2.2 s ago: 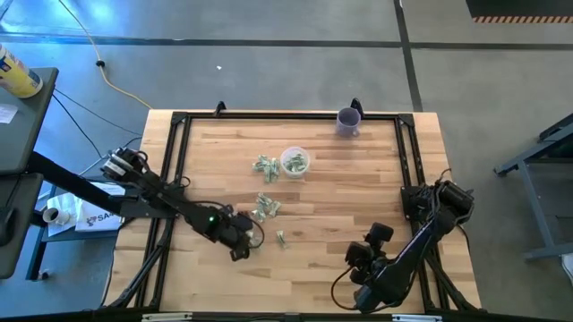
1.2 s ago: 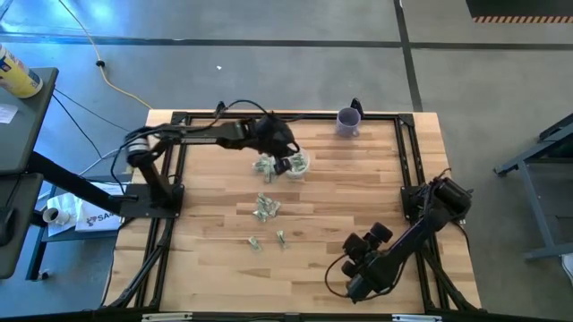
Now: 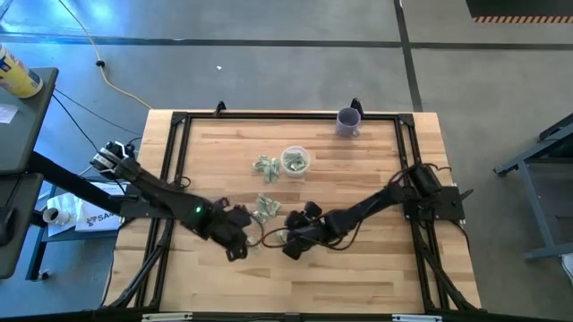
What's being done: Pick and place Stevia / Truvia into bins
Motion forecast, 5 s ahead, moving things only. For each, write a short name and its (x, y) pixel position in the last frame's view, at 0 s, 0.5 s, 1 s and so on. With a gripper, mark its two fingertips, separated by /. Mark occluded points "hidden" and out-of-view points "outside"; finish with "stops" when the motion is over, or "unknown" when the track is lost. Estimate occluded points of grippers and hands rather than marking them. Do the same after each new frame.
robot's left gripper: (240, 224)/(245, 236) (232, 222)/(237, 233) (230, 220)/(235, 231) (225, 217)/(229, 226) (229, 223)/(233, 230) stops
robot's right gripper: (286, 234)/(291, 224) (278, 247)/(283, 234) (285, 231)/(287, 227) (305, 177)/(305, 176) (298, 158)/(300, 156) (300, 164)/(304, 158) (301, 167)/(302, 164) (295, 167)/(297, 163) (290, 160)/(292, 156) (288, 154)/(289, 151) (295, 167)/(296, 164)

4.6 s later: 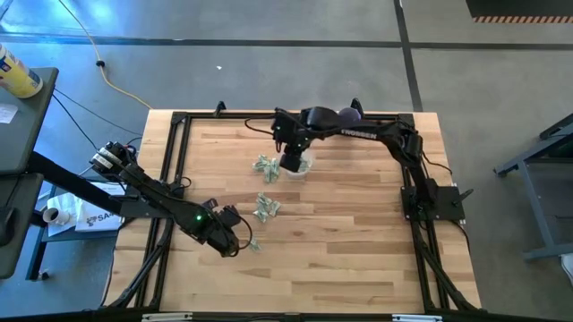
robot's left gripper: (228, 224)/(231, 230) (230, 222)/(233, 228) (230, 222)/(233, 228) (230, 222)/(233, 228) (230, 222)/(233, 228) (229, 223)/(232, 229) (228, 224)/(231, 230) (238, 239)/(238, 246) (260, 237)/(253, 252) (256, 237)/(254, 240) (278, 192)/(279, 194)
robot's right gripper: (289, 153)/(290, 149) (297, 172)/(298, 169) (302, 168)/(304, 165) (304, 169)/(305, 166) (297, 165)/(298, 161) (299, 169)/(300, 165) (289, 168)/(290, 165) (294, 168)/(296, 161) (330, 191)/(337, 171) (337, 204)/(345, 182) (359, 184)/(370, 162)

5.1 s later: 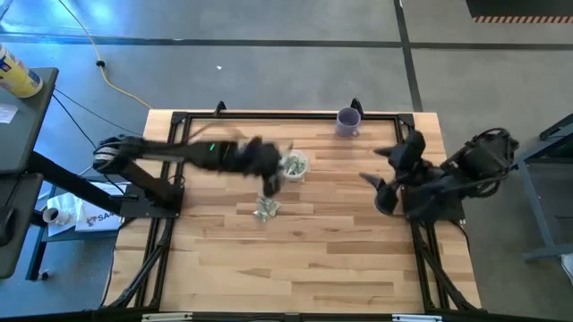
green sweetener packet 4: hidden (263, 161) hidden hidden hidden hidden (294, 165) stops
green sweetener packet 5: hidden (258, 165) hidden hidden hidden (250, 160) (250, 160) (250, 160) (250, 160) hidden (293, 164)
robot's left gripper: (283, 168)/(284, 170) (288, 158)/(290, 164) (252, 151)/(254, 162) (256, 157)/(259, 166) (245, 160)/(245, 162) (289, 159)/(289, 160) (256, 145)/(261, 158) (245, 151)/(253, 155) (242, 163)/(246, 166) (277, 146)/(277, 146) (288, 157)/(291, 163)
robot's right gripper: (361, 174)/(373, 153) (357, 148)/(372, 130) (356, 141)/(372, 124) (355, 141)/(371, 124) (355, 141)/(371, 124) (355, 141)/(371, 124) (355, 142)/(371, 125) (355, 134)/(373, 120) stops

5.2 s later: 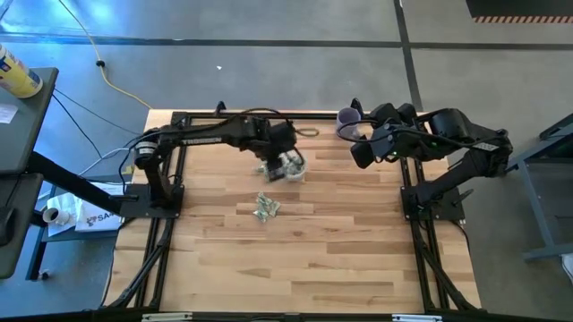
green sweetener packet 6: (261, 168) hidden hidden hidden hidden hidden (295, 165) stops
green sweetener packet 7: (268, 174) (268, 174) (268, 174) (268, 174) (268, 174) hidden hidden hidden hidden (293, 165) (293, 165)
robot's left gripper: (277, 151)/(280, 162) (260, 160)/(260, 171) (262, 167)/(261, 174) (277, 155)/(277, 157) (280, 156)/(282, 168) (258, 164)/(266, 174) (265, 171)/(272, 178) (262, 170)/(264, 171) (293, 160)/(296, 164) (250, 184)/(257, 197) (260, 206)/(267, 216)

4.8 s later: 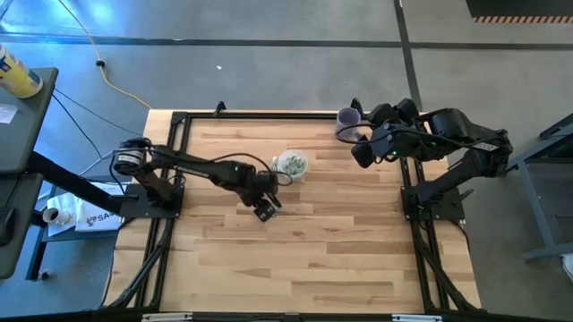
green sweetener packet 9: (273, 207) hidden hidden hidden (295, 165) (295, 165) (296, 165) (305, 160) stops
robot's left gripper: (257, 202)/(266, 211) (272, 202)/(279, 211) (270, 205)/(275, 214) (285, 201)/(286, 203) (295, 165)/(297, 170) (250, 163)/(259, 173) (269, 165)/(276, 175) (284, 156)/(289, 167) (281, 162)/(275, 174) (282, 167)/(277, 175) (290, 160)/(290, 161)

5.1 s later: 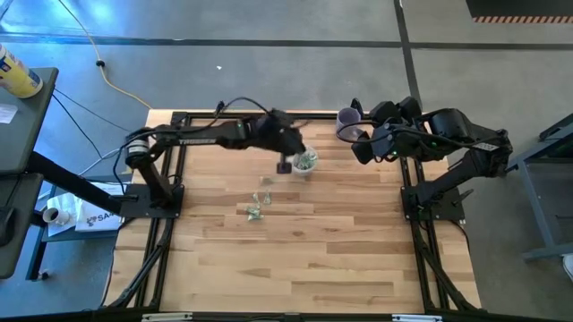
robot's left gripper: (305, 149)/(305, 151) (305, 141)/(307, 150) (272, 171)/(270, 183) (268, 177)/(267, 185) (286, 150)/(286, 151) (306, 153)/(307, 160) (266, 168)/(271, 181) (267, 189)/(276, 196) (269, 192)/(271, 194) (316, 146)/(317, 147) (310, 163)/(311, 168)

